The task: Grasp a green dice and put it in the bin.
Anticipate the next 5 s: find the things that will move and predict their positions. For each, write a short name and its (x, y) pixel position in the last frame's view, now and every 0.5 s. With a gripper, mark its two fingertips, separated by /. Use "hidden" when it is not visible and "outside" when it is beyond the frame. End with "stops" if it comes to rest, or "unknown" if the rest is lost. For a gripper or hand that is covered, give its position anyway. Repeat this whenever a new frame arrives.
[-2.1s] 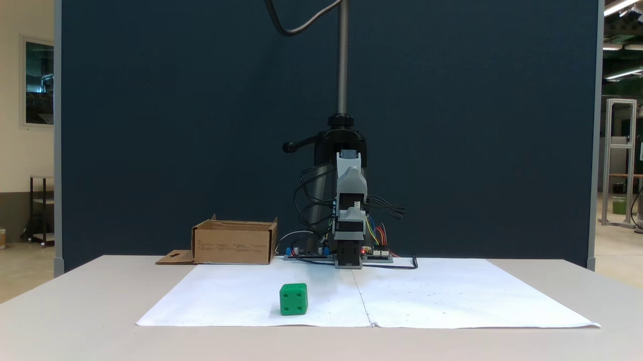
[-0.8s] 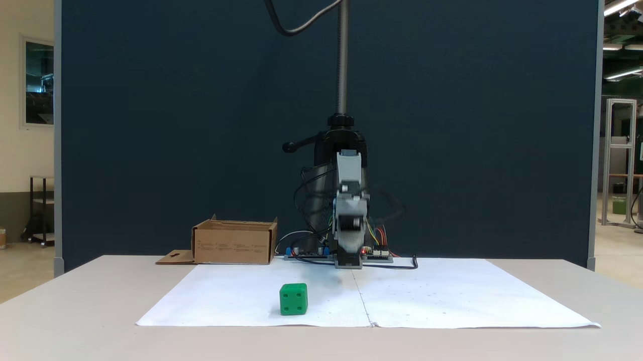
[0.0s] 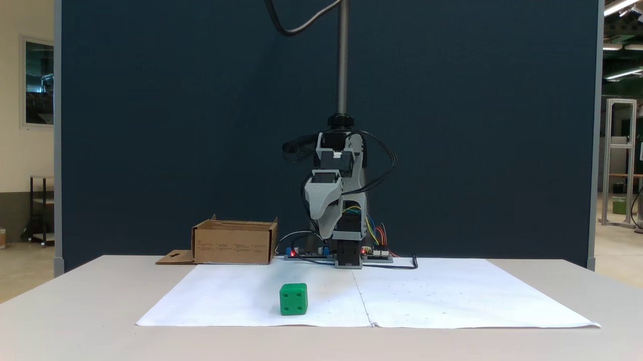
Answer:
green dice: (293, 299) (293, 299) (293, 299) (293, 299) (293, 299) (293, 299) (293, 299) (293, 299) (293, 299) (291, 296) (271, 265)
gripper: (315, 172)/(320, 203) (280, 185)/(295, 211) (261, 216)/(286, 238) (255, 231)/(282, 252) (254, 251)/(282, 268) (253, 266)/(281, 281) (252, 281)/(281, 294) (251, 290)/(280, 303) (246, 294)/(274, 306) (257, 303)/(273, 310) (227, 257)/(242, 269)

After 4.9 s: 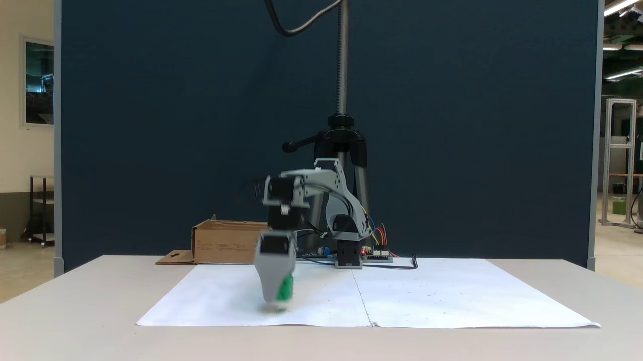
green dice: (279, 287) (242, 196) (222, 183) (228, 200) (230, 218) hidden hidden hidden hidden hidden hidden
gripper: (239, 289)/(255, 298) (190, 149)/(201, 164) (175, 150)/(183, 163) (191, 183)/(199, 192) (193, 195)/(198, 205) (191, 186)/(201, 204) (176, 111)/(184, 138) (236, 79)/(246, 116) (345, 140)/(351, 177) (367, 179)/(371, 212) (358, 199)/(362, 230)

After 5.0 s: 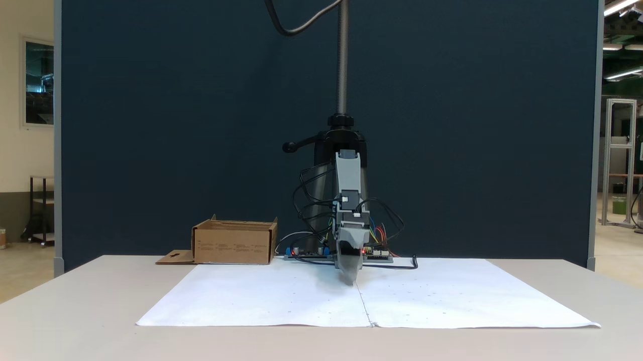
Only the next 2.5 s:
gripper: (358, 199)/(362, 230) (357, 173)/(361, 204) (356, 151)/(361, 178) (353, 142)/(360, 165) (353, 142)/(360, 165) (358, 142)/(367, 165)

